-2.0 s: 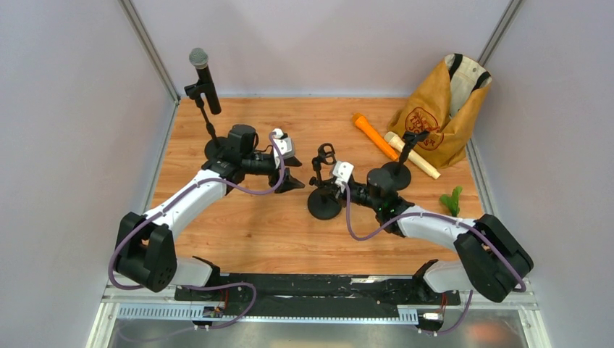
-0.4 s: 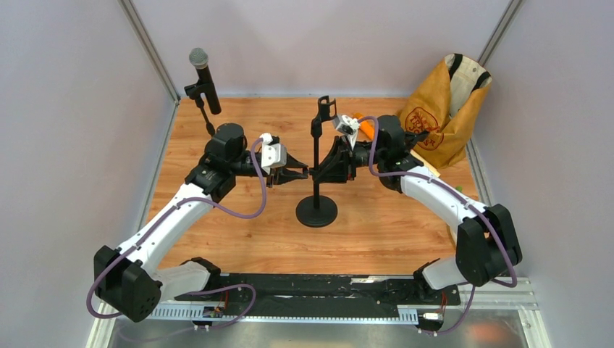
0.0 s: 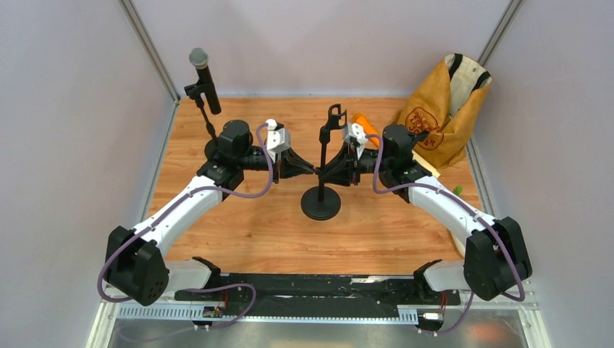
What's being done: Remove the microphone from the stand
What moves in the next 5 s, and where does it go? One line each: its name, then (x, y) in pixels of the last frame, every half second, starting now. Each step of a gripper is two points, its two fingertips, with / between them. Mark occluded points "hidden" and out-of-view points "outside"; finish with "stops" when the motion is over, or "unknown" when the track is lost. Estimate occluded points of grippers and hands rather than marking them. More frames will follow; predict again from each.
robot's left gripper: (314, 170)/(314, 170) (322, 163)/(323, 172) (306, 146)/(310, 167) (307, 160)/(309, 181) (306, 153)/(308, 172) (310, 162)/(310, 173) (313, 162)/(313, 177) (313, 161)/(314, 175) (308, 162)/(309, 170) (303, 159)/(306, 175) (303, 150)/(308, 165)

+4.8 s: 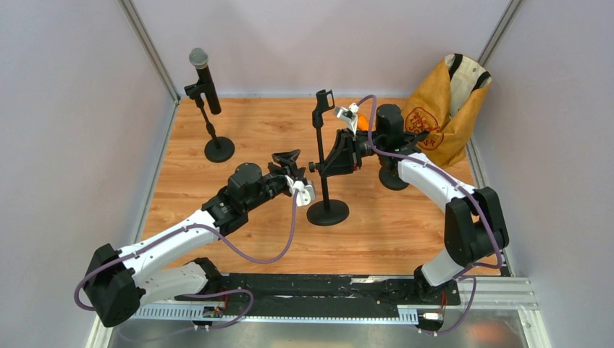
black mic stand with U-shaped holder: (325, 164) (326, 164) (326, 163) (326, 162) (326, 162) (328, 167) (329, 164) (327, 150) (313, 117) (306, 114) (307, 114)
robot's left gripper: (300, 151)/(305, 167) (306, 155)/(309, 168) (309, 162)/(311, 173) (309, 154)/(313, 168) (313, 161)/(315, 168) (316, 166)/(316, 169) (323, 176)/(323, 178) (304, 152)/(311, 171) (256, 162)/(265, 181) (252, 170)/(261, 189) (255, 169)/(264, 190)
robot's right gripper: (321, 173)/(320, 171) (319, 173)/(318, 171) (321, 171)/(320, 169) (321, 171)/(320, 169) (321, 171)/(319, 170) (321, 173)/(320, 171) (327, 182)/(327, 178) (324, 164)/(325, 160) (309, 118)/(311, 115) (300, 122)/(308, 112) (310, 98)/(327, 81)

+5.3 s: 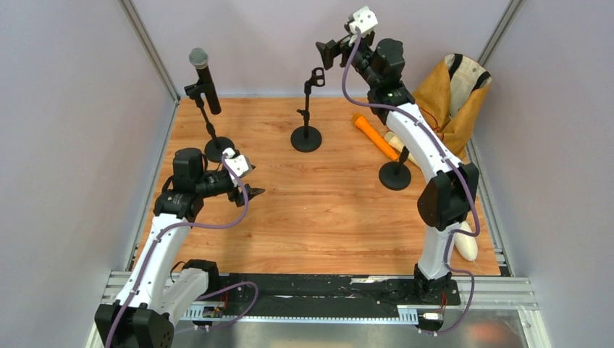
short black mic stand with narrow clip: (401, 162) (401, 162) (401, 162) (401, 162) (401, 162) (401, 162) (401, 162) (401, 162) (391, 158) (342, 131) (335, 130)
robot's right gripper: (318, 44)/(345, 27) (308, 80)/(330, 66) (306, 91)/(325, 78) (301, 107)/(320, 91) (388, 75)/(421, 50) (421, 169)/(446, 152) (404, 183)/(424, 167) (398, 163)/(415, 151) (385, 146)/(390, 142) (330, 118)/(334, 114) (327, 123)/(331, 120)

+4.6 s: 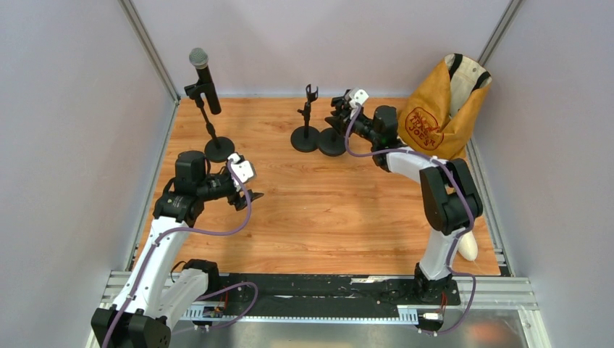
black microphone with grey mesh head: (205, 80) (205, 80) (205, 80) (205, 80) (205, 80) (206, 80) (232, 92) (285, 117) (314, 139) (325, 163) (323, 161)
black mic stand with spring clamp: (211, 127) (211, 127) (211, 127) (211, 127) (211, 127) (211, 126) (232, 136) (277, 158) (299, 176) (301, 195) (300, 194)
robot's left gripper: (254, 171)/(263, 193) (247, 164)/(258, 186) (209, 143)/(229, 156) (174, 115)/(199, 120) (184, 95)/(202, 106) (195, 96)/(204, 103) (206, 100)/(206, 100) (263, 120)/(263, 121) (306, 158)/(306, 160) (308, 174)/(308, 178) (306, 166)/(307, 188)
robot's right gripper: (328, 117)/(332, 113) (326, 124)/(332, 119) (334, 125)/(353, 109) (354, 130)/(376, 107) (355, 139)/(375, 115) (355, 139)/(376, 115) (352, 141)/(371, 116) (344, 141)/(357, 111) (343, 148)/(349, 114) (339, 174)/(338, 138) (324, 178)/(321, 145)

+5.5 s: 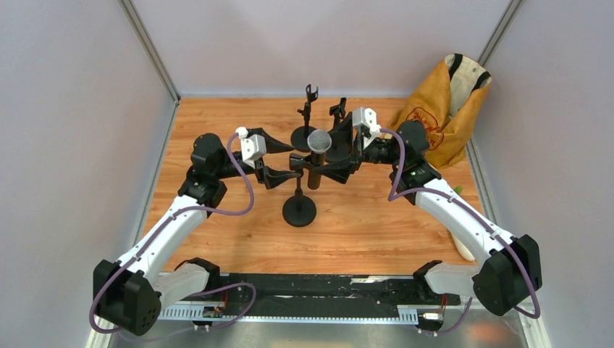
black microphone with grey mesh head: (318, 159) (316, 158) (314, 158) (314, 158) (314, 158) (314, 158) (314, 158) (314, 158) (321, 153) (341, 144) (373, 134)
robot's right gripper: (312, 168)/(314, 140) (309, 163)/(311, 142) (308, 158)/(309, 147) (308, 158)/(309, 147) (308, 158)/(309, 147) (308, 159)/(309, 147) (308, 159)/(309, 147) (308, 159)/(309, 148) (310, 161)/(311, 149) (333, 140)/(337, 128) (365, 135)/(370, 125)

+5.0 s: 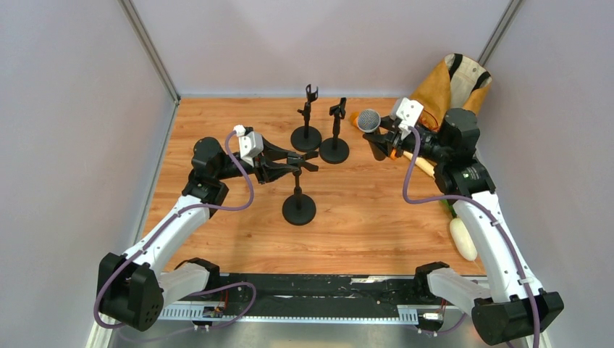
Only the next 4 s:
black microphone with grey mesh head: (372, 133) (387, 158) (392, 167) (397, 176) (400, 179) (400, 175) (400, 171) stops
robot's right gripper: (363, 134)/(369, 123) (374, 156)/(379, 147) (376, 160)/(382, 151) (382, 168)/(388, 160) (381, 175)/(385, 168) (381, 173)/(386, 165) (380, 170)/(386, 159) (382, 151)/(394, 133) (380, 130)/(403, 107)

